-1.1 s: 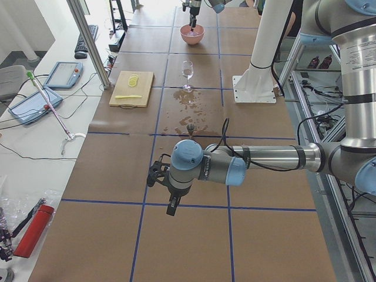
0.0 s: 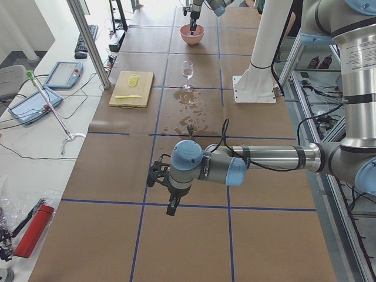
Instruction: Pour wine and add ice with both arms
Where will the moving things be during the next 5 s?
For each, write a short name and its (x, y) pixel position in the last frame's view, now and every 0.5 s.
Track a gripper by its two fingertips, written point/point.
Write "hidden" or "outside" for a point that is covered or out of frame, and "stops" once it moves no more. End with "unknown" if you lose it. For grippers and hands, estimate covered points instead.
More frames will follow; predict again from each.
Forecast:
clear ice cube: (192, 34) (192, 34) (187, 28) (183, 33) (180, 39) (181, 48) (184, 56) (186, 60) (187, 62) (189, 64) (188, 68)
robot's right gripper: (192, 34)/(191, 31) (192, 34)/(191, 32) (188, 28)/(188, 27) (180, 27)/(179, 26) (177, 37)/(176, 36) (182, 48)/(182, 47) (185, 58)/(185, 57) (189, 63)/(189, 61) stops

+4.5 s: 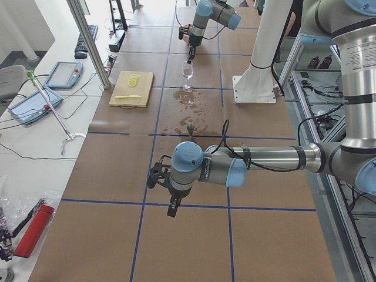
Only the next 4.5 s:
clear ice cube: (189, 64) (188, 69) (187, 73) stops
robot's right gripper: (189, 64)/(189, 62) (188, 64)/(188, 62) (188, 64)/(188, 58) (184, 57)/(183, 49) (180, 42)/(177, 34) (179, 26)/(175, 19) (188, 9)/(184, 2) (193, 2)/outside stops

